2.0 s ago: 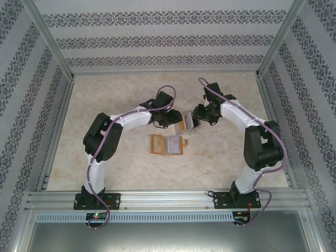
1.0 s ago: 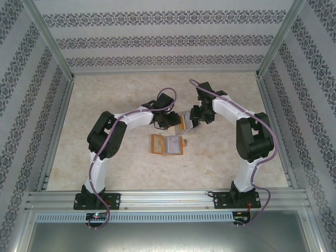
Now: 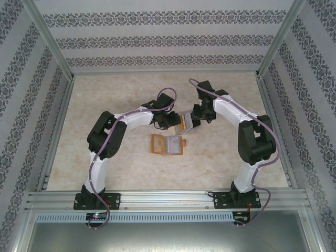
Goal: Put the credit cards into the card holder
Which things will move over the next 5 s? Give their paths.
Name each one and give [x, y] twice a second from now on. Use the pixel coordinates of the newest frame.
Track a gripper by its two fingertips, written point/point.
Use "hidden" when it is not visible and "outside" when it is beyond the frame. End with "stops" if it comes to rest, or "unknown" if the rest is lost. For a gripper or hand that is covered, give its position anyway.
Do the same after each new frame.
black credit card: [196, 121] [196, 120] [197, 120] [195, 119] [194, 119] [181, 140] [178, 140] [178, 140] [177, 140] [180, 144] [180, 145]
robot's left gripper: [173, 125]/[178, 123] [173, 125]/[178, 123] [174, 125]/[178, 123] [172, 126]/[178, 124] [168, 125]/[176, 122] [150, 136]/[160, 133] [147, 141]/[156, 138] [149, 129]/[159, 125] [147, 133]/[156, 129] [147, 143]/[155, 140] [150, 145]/[154, 144]
robot's right gripper: [197, 117]/[204, 118] [198, 117]/[203, 117] [201, 115]/[203, 115] [201, 110]/[202, 110] [200, 117]/[200, 117] [183, 133]/[183, 133] [183, 138]/[183, 138] [187, 125]/[187, 125] [183, 130]/[184, 130] [181, 141]/[182, 141] [181, 142]/[181, 142]

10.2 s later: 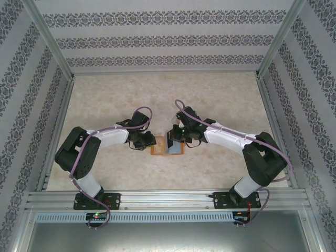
black credit card: [170, 140] [170, 140] [176, 139] [178, 140] [181, 140] [164, 142] [162, 143] [161, 143] [162, 144] [170, 143] [177, 141]
robot's left gripper: [151, 145]/[154, 144] [151, 145]/[154, 144] [153, 141]/[159, 140] [155, 139]/[162, 138] [152, 137]/[162, 136] [144, 140]/[150, 138] [155, 140]/[155, 140] [155, 144]/[155, 144] stops
robot's right gripper: [171, 138]/[171, 138] [173, 138]/[173, 138] [178, 136]/[178, 136] [180, 138]/[180, 138] [183, 137]/[183, 137] [164, 138]/[164, 138] [163, 140]/[163, 140] [163, 139]/[163, 139] [163, 141]/[163, 141] [174, 141]/[174, 141] [186, 137]/[186, 137]

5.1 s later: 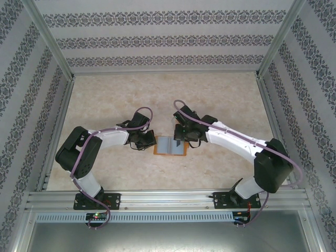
black credit card: [178, 141] [178, 142] [178, 143] [175, 144] [171, 144] [168, 144] [167, 144] [164, 143] [164, 144] stops
robot's right gripper: [180, 136]/[180, 136] [162, 141]/[162, 141] [176, 141]/[176, 141] [176, 139]/[176, 139] [173, 142]/[173, 142] [170, 142]/[170, 142] [170, 142]/[170, 143] [166, 143]/[169, 144] [171, 143]/[173, 144] [167, 140]/[169, 141] [166, 141]/[169, 142]

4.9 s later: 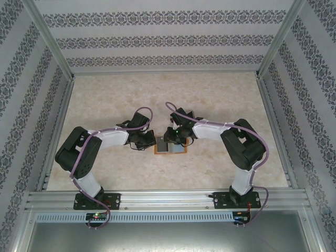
gold credit card: hidden [178, 123] [179, 124] [179, 124] [179, 124] [180, 124] [180, 124] [182, 123] [186, 125] [172, 126] [169, 121]
clear plastic card stand: [183, 122] [183, 122] [183, 122] [183, 122] [184, 122] [184, 122] [187, 122] [192, 121] stops
robot's left gripper: [154, 144]/[155, 144] [148, 141]/[149, 141] [148, 134]/[150, 134] [147, 133]/[149, 133] [146, 133]/[148, 132] [146, 133]/[149, 132] [147, 133]/[149, 133] [147, 134]/[149, 133] [152, 132]/[157, 129] [161, 126]/[165, 122] [165, 123]/[166, 120]
robot's right gripper: [165, 141]/[168, 142] [173, 122]/[179, 122] [177, 122]/[183, 121] [177, 122]/[183, 120] [180, 121]/[184, 119] [181, 120]/[184, 118] [182, 119]/[184, 119] [184, 118]/[184, 118] [186, 119]/[186, 119] [175, 124]/[175, 124] [171, 120]/[171, 120]

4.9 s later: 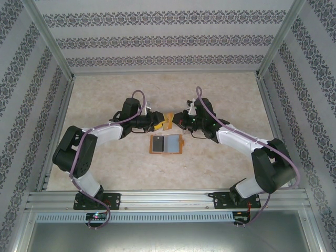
gold credit card: [169, 121] [169, 122] [163, 131] [162, 140] [164, 143] [164, 143] [164, 143] [166, 143] [167, 143] [169, 143] [170, 144]
robot's left gripper: [164, 124]/[167, 120] [164, 122]/[164, 122] [156, 130]/[156, 130] [159, 139]/[159, 139] [161, 141]/[161, 141] [161, 141]/[161, 141] [161, 141]/[161, 141] [163, 139]/[163, 139] [164, 141]/[164, 141] [167, 141]/[167, 141] [165, 144]/[165, 144]
robot's right gripper: [172, 120]/[172, 120] [173, 122]/[173, 123] [169, 131]/[173, 133] [178, 141]/[183, 142] [180, 143]/[185, 145] [176, 141]/[177, 141] [189, 144]/[190, 144] stops

